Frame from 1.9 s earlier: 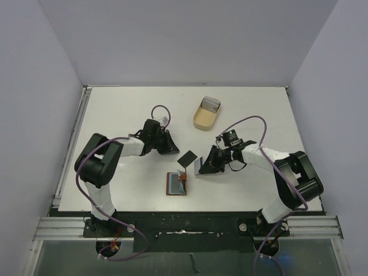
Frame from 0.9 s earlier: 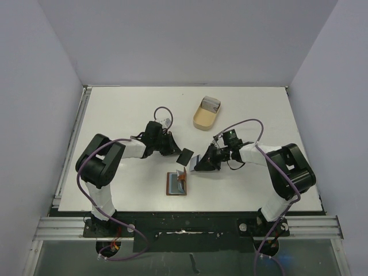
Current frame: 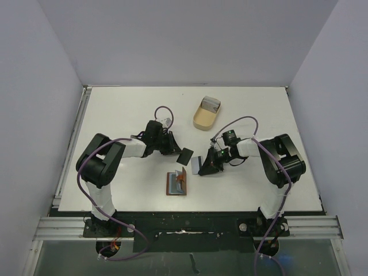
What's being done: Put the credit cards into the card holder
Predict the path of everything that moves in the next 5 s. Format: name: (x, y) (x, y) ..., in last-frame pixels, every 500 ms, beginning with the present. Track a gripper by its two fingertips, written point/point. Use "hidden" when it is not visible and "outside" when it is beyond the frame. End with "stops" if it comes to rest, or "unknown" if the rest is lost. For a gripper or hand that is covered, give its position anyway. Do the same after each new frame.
silver card with black stripe: (197, 165) (197, 161) (197, 163) (198, 159) (202, 155) (196, 148) (196, 147) (195, 146) (198, 151) (200, 160) (197, 160)
robot's left gripper: (181, 152)/(182, 152) (182, 152)/(184, 152) (182, 152)/(185, 151) (182, 154)/(183, 154) (178, 149)/(183, 148) (188, 150)/(190, 148) (192, 148)/(192, 148) (192, 148)/(192, 148) (182, 153)/(185, 152) (177, 156)/(178, 155) (179, 156)/(179, 156)
robot's right gripper: (198, 174)/(198, 174) (197, 170)/(197, 170) (198, 173)/(198, 173) (200, 168)/(200, 168) (204, 165)/(204, 165) (198, 159)/(198, 159) (195, 157)/(197, 157) (200, 149)/(200, 149) (204, 151)/(204, 151) (205, 162)/(205, 162) (201, 163)/(201, 163)

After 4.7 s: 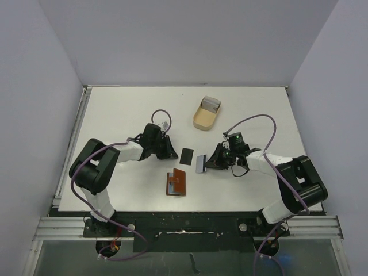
black card: (186, 156) (185, 156) (185, 155) (185, 154) (186, 152) (186, 149) (183, 149) (179, 151) stops
silver card with black stripe: (201, 164) (196, 160) (196, 159) (196, 159) (196, 158) (195, 158) (194, 156) (192, 153) stops
robot's left gripper: (177, 156)/(178, 156) (179, 155)/(179, 155) (179, 153)/(179, 153) (181, 153)/(182, 153) (182, 151)/(184, 151) (183, 152)/(185, 152) (185, 157)/(187, 157) (174, 153)/(180, 152) (172, 149)/(179, 147) (171, 151)/(178, 149) (173, 153)/(179, 151)
robot's right gripper: (205, 166)/(205, 166) (198, 160)/(198, 160) (194, 162)/(194, 162) (199, 163)/(199, 163) (199, 164)/(199, 164) (199, 163)/(199, 163) (196, 157)/(196, 157) (195, 157)/(195, 157) (190, 155)/(190, 155) (194, 157)/(194, 157) (188, 158)/(188, 158)

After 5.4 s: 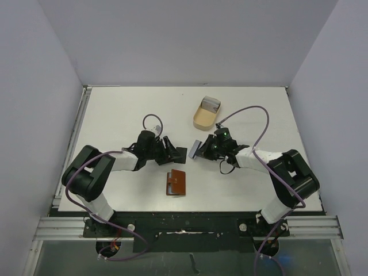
silver card with black stripe: (195, 150) (198, 150) (193, 150) (187, 152) (186, 151) (186, 149) (184, 146) (184, 148) (189, 150) (193, 152) (194, 153)
robot's left gripper: (175, 159)/(181, 156) (177, 162)/(183, 158) (172, 155)/(179, 151) (172, 152)/(178, 149) (172, 156)/(178, 152) (174, 149)/(179, 146) (178, 146)/(180, 144) (179, 147)/(179, 147) (175, 151)/(177, 149) (167, 158)/(169, 156) (176, 156)/(177, 155)
robot's right gripper: (196, 154)/(196, 154) (200, 155)/(200, 155) (195, 155)/(195, 155) (191, 154)/(191, 154) (189, 154)/(189, 154) (192, 153)/(192, 153) (189, 149)/(189, 149) (187, 149)/(189, 150) (190, 146)/(190, 146) (200, 155)/(200, 155) (195, 150)/(195, 150)

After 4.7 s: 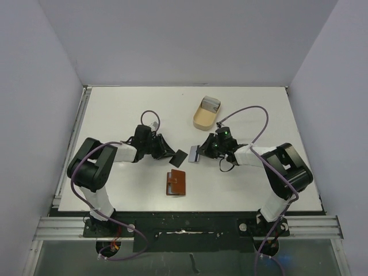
black card: (178, 158) (181, 157) (181, 157) (181, 157) (180, 157) (179, 157) (176, 158) (175, 160) (174, 164) stops
silver card with black stripe: (194, 154) (193, 152) (192, 151) (192, 153) (192, 154) (192, 153) (193, 156) (193, 159) (190, 161) stops
robot's left gripper: (173, 155)/(175, 154) (176, 155)/(177, 155) (176, 155)/(177, 154) (176, 155)/(178, 153) (176, 154)/(178, 152) (175, 153)/(178, 151) (176, 149)/(178, 147) (173, 155)/(177, 153) (167, 161)/(171, 160) (171, 161)/(173, 160) (162, 170)/(166, 168)
robot's right gripper: (197, 152)/(197, 152) (194, 148)/(194, 148) (193, 149)/(193, 149) (192, 148)/(192, 148) (193, 151)/(193, 151) (193, 149)/(193, 149) (194, 151)/(194, 151) (197, 156)/(197, 156) (193, 160)/(193, 160) stops

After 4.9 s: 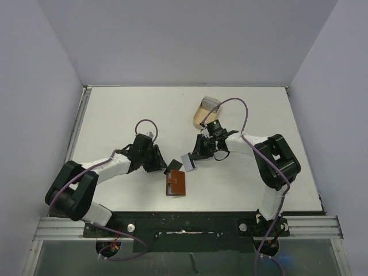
black card: (173, 168) (172, 160) (170, 158) (170, 157) (172, 155) (173, 154) (173, 152) stops
silver card with black stripe: (189, 162) (189, 162) (190, 156) (186, 154) stops
robot's left gripper: (162, 168)/(166, 167) (170, 171)/(171, 171) (166, 165)/(168, 164) (163, 157)/(166, 156) (167, 155)/(169, 154) (168, 153)/(170, 152) (168, 149)/(170, 148) (168, 144)/(170, 143) stops
robot's right gripper: (191, 159)/(191, 159) (192, 159)/(192, 159) (192, 156)/(192, 156) (189, 151)/(189, 151) (184, 150)/(184, 150) (185, 149)/(185, 149) (187, 148)/(187, 148) (187, 150)/(187, 150) (186, 153)/(186, 153) (185, 151)/(185, 151) (187, 149)/(187, 149)

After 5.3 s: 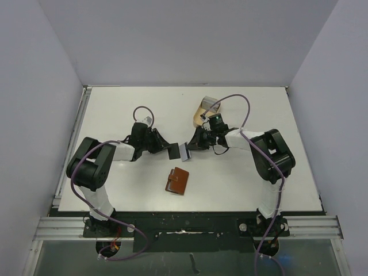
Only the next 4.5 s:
silver card with black stripe: (185, 152) (184, 152) (182, 152) (181, 152) (181, 152) (180, 151) (180, 151) (179, 150) stops
robot's right gripper: (186, 149)/(186, 149) (183, 148)/(183, 148) (182, 148)/(182, 148) (182, 148)/(182, 148) (181, 149)/(181, 149) (181, 148)/(181, 148) (180, 148)/(180, 148) (179, 147)/(179, 147) stops

